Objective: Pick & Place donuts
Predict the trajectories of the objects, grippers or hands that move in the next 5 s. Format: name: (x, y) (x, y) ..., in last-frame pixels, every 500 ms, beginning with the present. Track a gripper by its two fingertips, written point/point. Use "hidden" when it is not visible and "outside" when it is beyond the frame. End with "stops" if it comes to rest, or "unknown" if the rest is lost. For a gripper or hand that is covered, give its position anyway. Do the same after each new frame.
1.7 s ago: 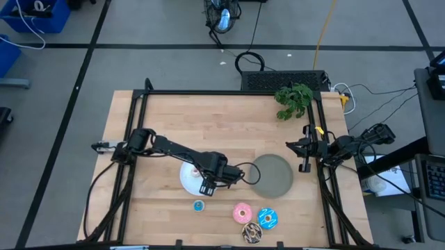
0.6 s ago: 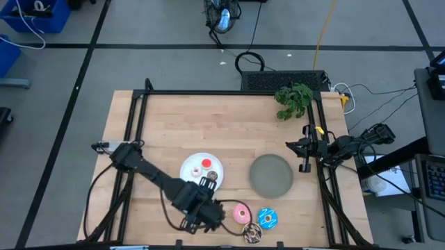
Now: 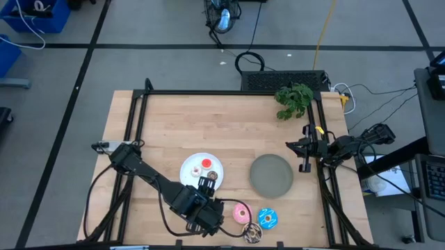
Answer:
robot's left gripper: (211, 196)/(207, 211) (204, 199)/(199, 211) (202, 205)/(194, 214) (205, 205)/(193, 210) (207, 203)/(195, 208) (204, 204)/(193, 209) (206, 199)/(194, 203) (207, 208)/(196, 212) (208, 208)/(198, 213) (211, 212)/(207, 214) (208, 185)/(207, 186)

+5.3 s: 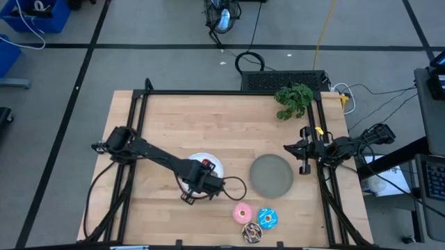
robot's left gripper: (202, 184)/(201, 185) (201, 181)/(198, 188) (207, 177)/(201, 191) (202, 184)/(202, 184) (204, 183)/(203, 186) (201, 181)/(199, 185) (203, 181)/(202, 185) (204, 180)/(203, 184) (204, 180)/(202, 184) (206, 178)/(205, 182) (195, 168)/(194, 172)

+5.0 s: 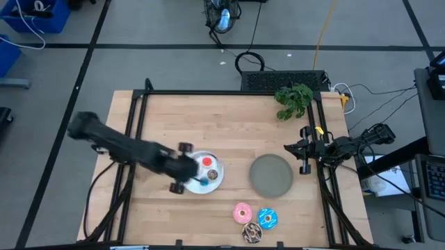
robot's left gripper: (195, 168)/(194, 172) (180, 149)/(180, 149) (174, 138)/(174, 138) (173, 134)/(173, 135) (173, 133)/(173, 134) (173, 133)/(173, 134) (172, 130)/(172, 131) stops
robot's right gripper: (286, 147)/(286, 147) (286, 147)/(286, 147) (284, 148)/(284, 148) (282, 150)/(282, 150) (285, 147)/(285, 147) (282, 149)/(282, 149) (257, 179)/(257, 179) (264, 205)/(264, 205) (252, 202)/(252, 202) (242, 205)/(241, 199) (239, 215)/(237, 202)

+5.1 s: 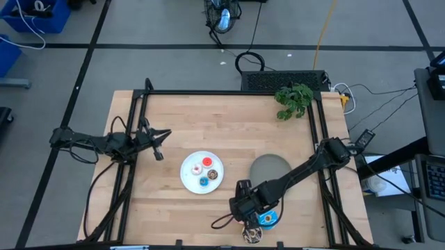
large pink donut: (242, 212) (242, 212) (243, 212) hidden hidden (265, 169) (265, 166) stops
robot's right gripper: (239, 215)/(237, 202) (240, 215)/(238, 203) (239, 207)/(238, 200) (238, 194)/(238, 192) (261, 167)/(261, 167) (262, 166)/(263, 165) (261, 164)/(262, 162) (262, 164)/(265, 156) (263, 164)/(265, 156) (263, 184)/(264, 175) (262, 203)/(262, 197)

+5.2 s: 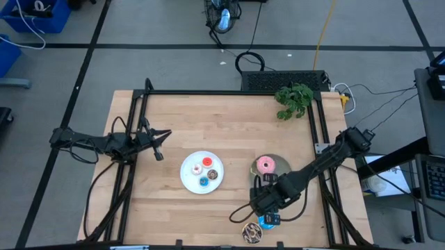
large blue donut: (267, 218) (267, 218) (267, 218) (267, 218) hidden (271, 206) (276, 190) (281, 174) stops
robot's right gripper: (264, 206)/(264, 201) (263, 216)/(261, 210) (266, 220)/(263, 209) (266, 220)/(263, 209) (265, 221)/(262, 211) (267, 211)/(267, 209) (277, 172)/(277, 171) stops

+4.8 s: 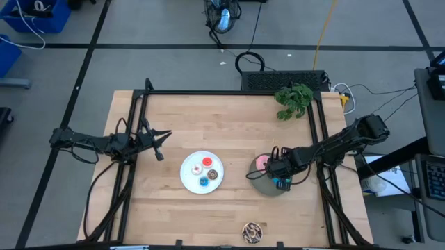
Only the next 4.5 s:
robot's right gripper: (277, 173)/(277, 172) (277, 175)/(278, 168) (276, 174)/(278, 164) (279, 175)/(280, 163) (265, 182)/(265, 172) (261, 196)/(261, 195) (252, 199)/(252, 199) (250, 215)/(250, 215) (252, 232)/(250, 224) (250, 236)/(246, 219)

